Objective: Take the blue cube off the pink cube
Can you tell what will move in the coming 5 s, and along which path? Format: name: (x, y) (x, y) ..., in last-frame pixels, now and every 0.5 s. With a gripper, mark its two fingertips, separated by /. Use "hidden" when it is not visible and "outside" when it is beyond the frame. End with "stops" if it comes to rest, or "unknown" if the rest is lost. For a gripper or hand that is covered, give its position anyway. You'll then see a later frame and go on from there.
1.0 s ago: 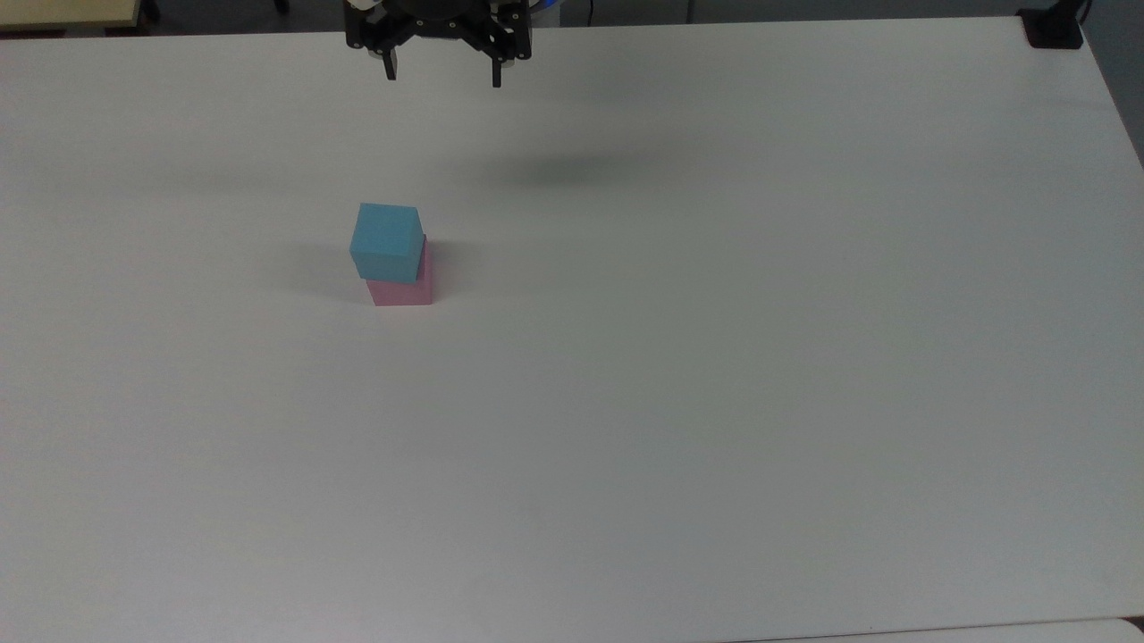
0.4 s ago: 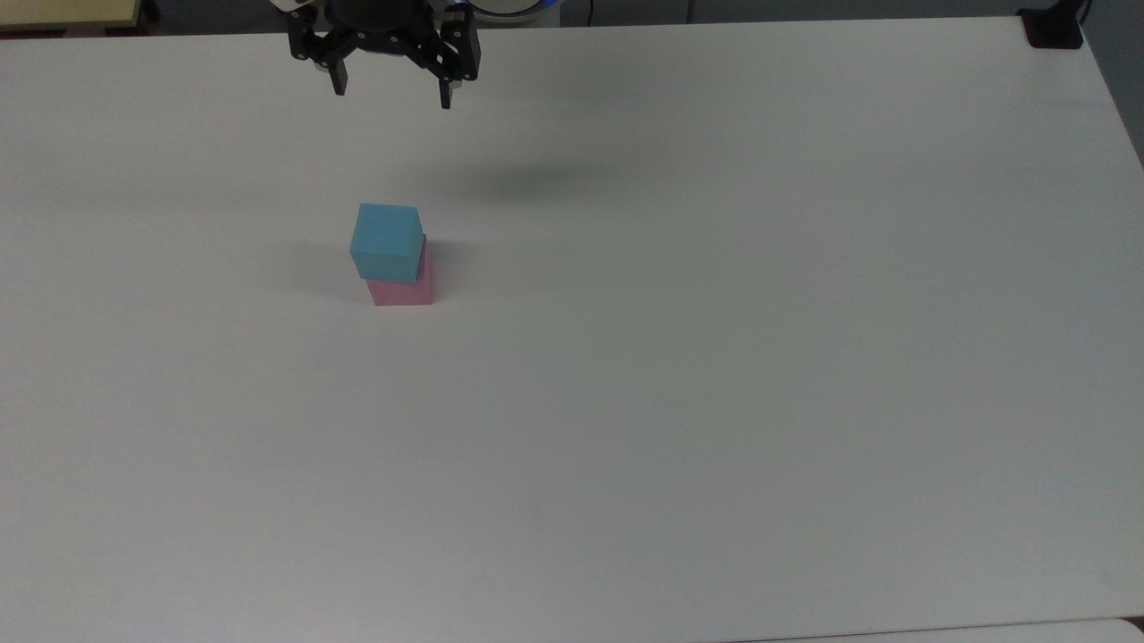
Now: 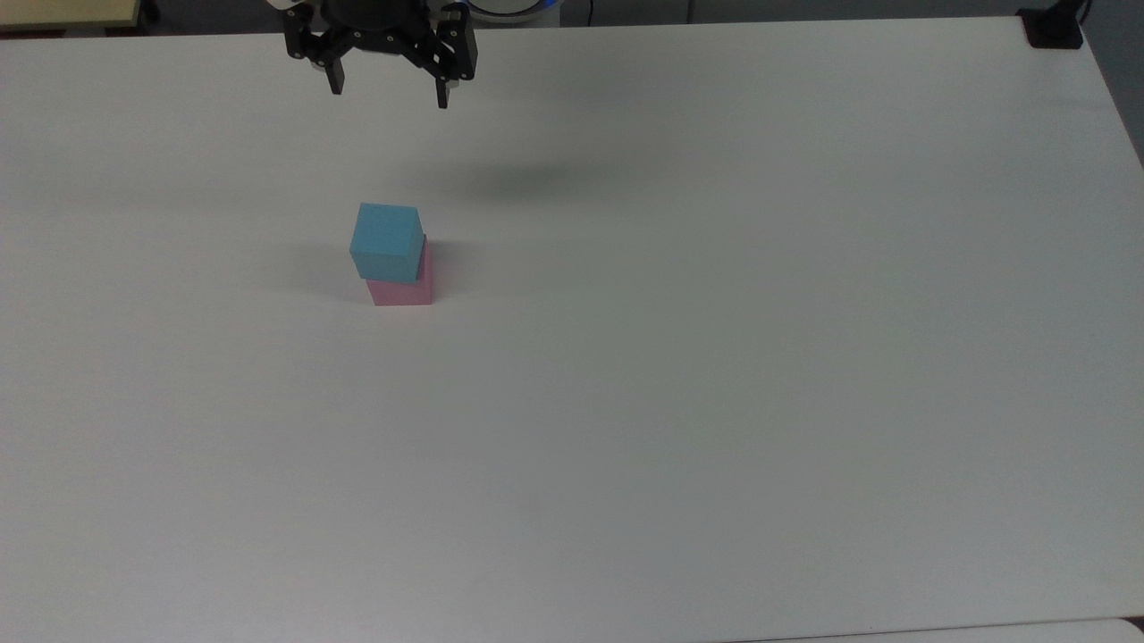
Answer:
blue cube: (388, 243) (388, 243) (388, 243) (388, 243) (388, 246) (302, 221) (195, 202) (158, 208) (166, 209) stops
gripper: (340, 86)/(436, 97) (327, 108)/(423, 120) (340, 192)/(425, 202) (341, 227)/(423, 237) (361, 244)/(412, 250) (288, 222)/(342, 229) (164, 201)/(220, 205) (127, 219)/(181, 221) (145, 221)/(195, 220) (131, 217)/(210, 216) (121, 175)/(208, 190)

